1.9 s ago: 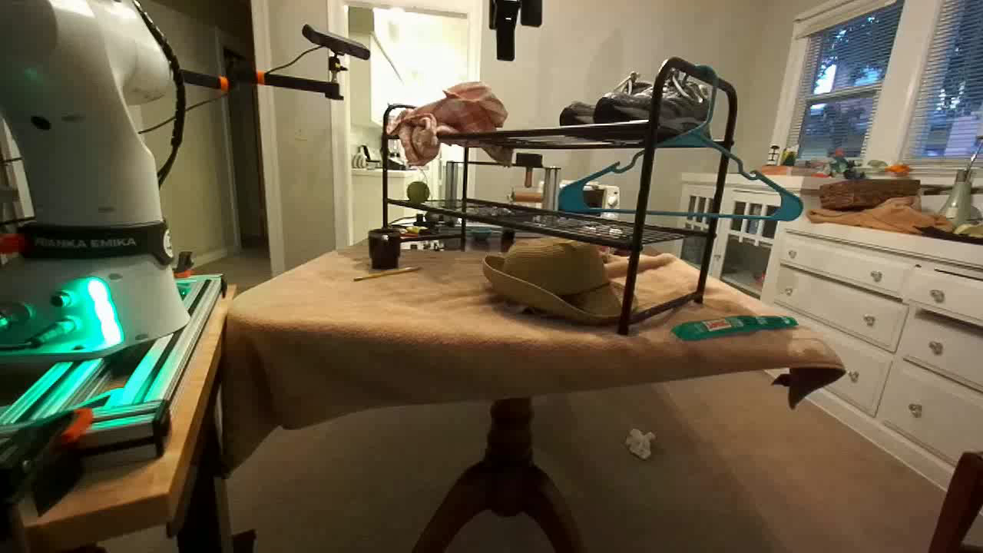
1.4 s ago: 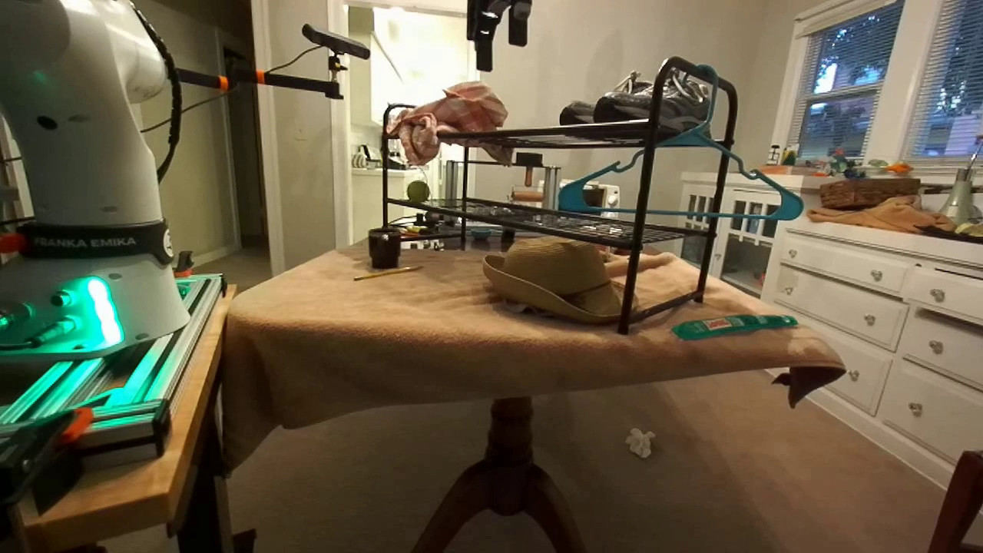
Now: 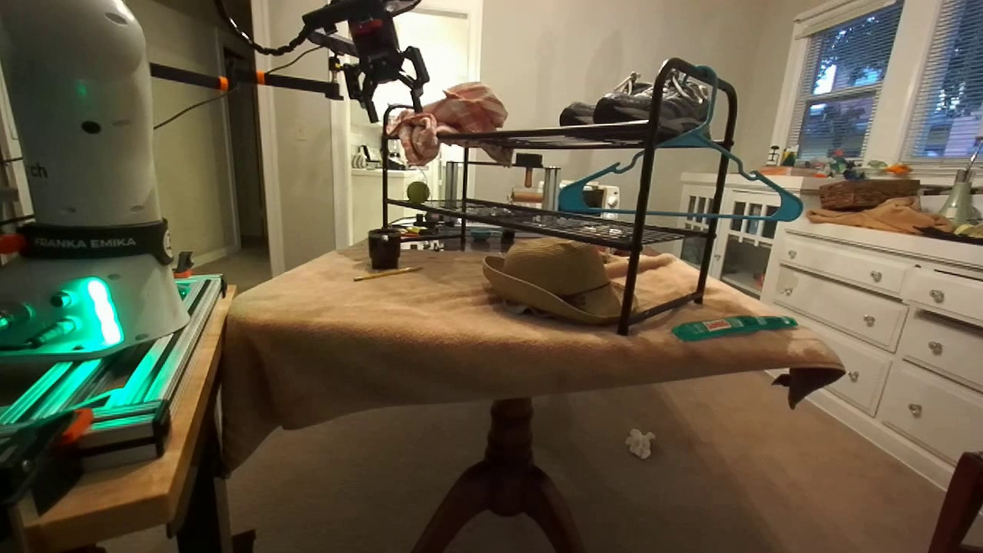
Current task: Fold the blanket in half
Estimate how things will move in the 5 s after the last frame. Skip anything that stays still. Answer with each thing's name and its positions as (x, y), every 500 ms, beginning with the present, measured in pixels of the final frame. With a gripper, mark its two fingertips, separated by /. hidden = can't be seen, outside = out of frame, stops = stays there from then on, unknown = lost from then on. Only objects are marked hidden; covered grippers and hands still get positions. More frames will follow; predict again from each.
gripper: (419, 114)/(378, 123) (416, 115)/(376, 123) (407, 127)/(372, 129) (419, 135)/(387, 135) (428, 142)/(397, 142) (428, 145)/(397, 145) (442, 151)/(411, 152) (434, 154)/(408, 154) (426, 157)/(417, 156) (422, 157)/(420, 157) (408, 129)/(407, 129)

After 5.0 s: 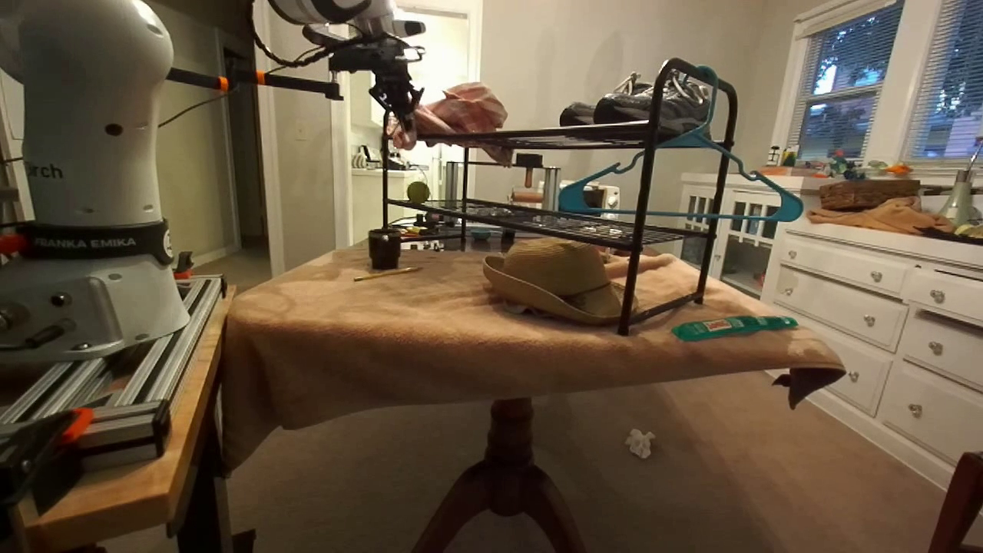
pink plaid blanket: (452, 115) (440, 105) (435, 95) (442, 90) (442, 86) (431, 81) (422, 80) (427, 90) (448, 98) (459, 108) (458, 116)
gripper: (408, 129)/(407, 129) (403, 70)/(401, 70) (411, 42)/(409, 42) (420, 27)/(419, 27) (420, 19)/(418, 19) (411, 3)/(409, 4) (404, 11)/(402, 11) (425, 36)/(424, 37) (466, 58)/(464, 59) (485, 81)/(484, 81) (482, 112)/(481, 113)

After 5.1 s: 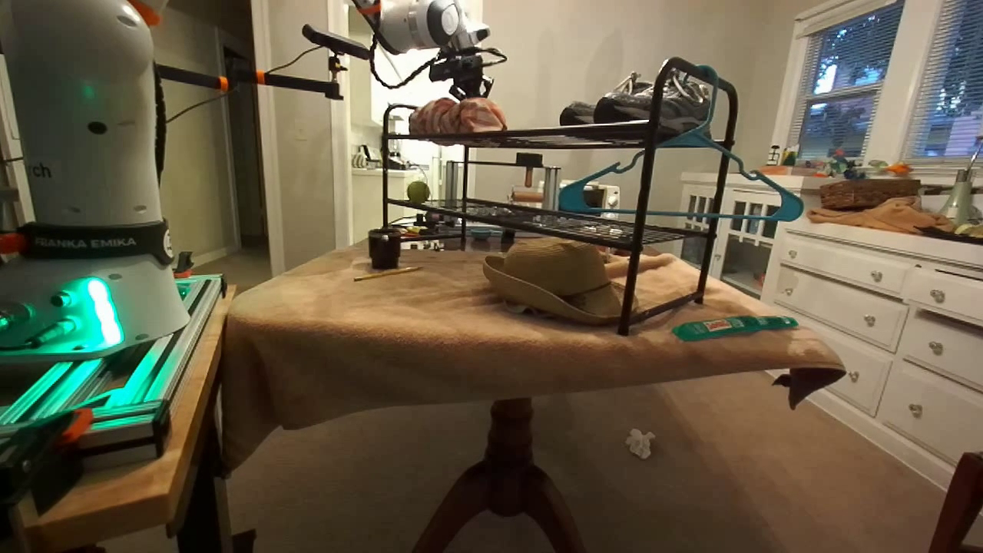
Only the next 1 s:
gripper: (481, 115)/(480, 115) (489, 96)/(475, 99) (483, 42)/(453, 51)

